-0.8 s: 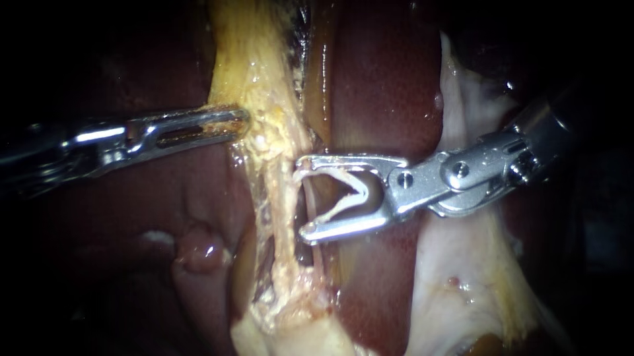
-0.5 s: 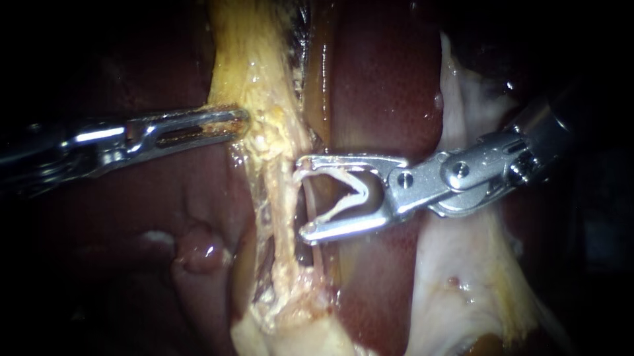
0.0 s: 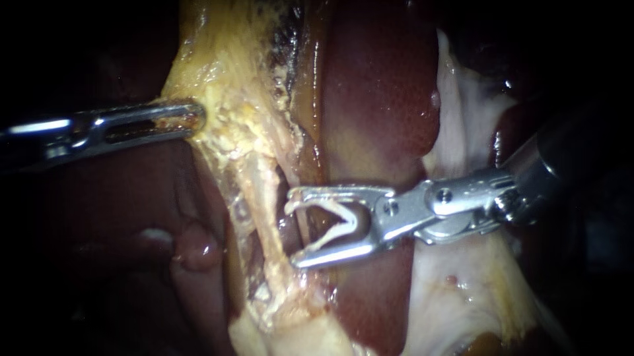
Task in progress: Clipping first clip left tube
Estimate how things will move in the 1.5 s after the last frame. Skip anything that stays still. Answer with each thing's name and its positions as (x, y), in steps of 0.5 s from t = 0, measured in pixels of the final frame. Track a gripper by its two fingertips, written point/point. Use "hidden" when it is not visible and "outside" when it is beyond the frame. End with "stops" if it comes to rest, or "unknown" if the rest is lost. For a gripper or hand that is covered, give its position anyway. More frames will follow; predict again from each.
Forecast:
white surgical clip: (323, 223) (307, 233) (287, 246) (270, 266)
left gripper: (203, 109)/(202, 125) (195, 113)/(193, 129) stops
right gripper: (289, 193)/(292, 262) (276, 209)/(279, 270) (255, 227)/(258, 281) (240, 248)/(243, 300)

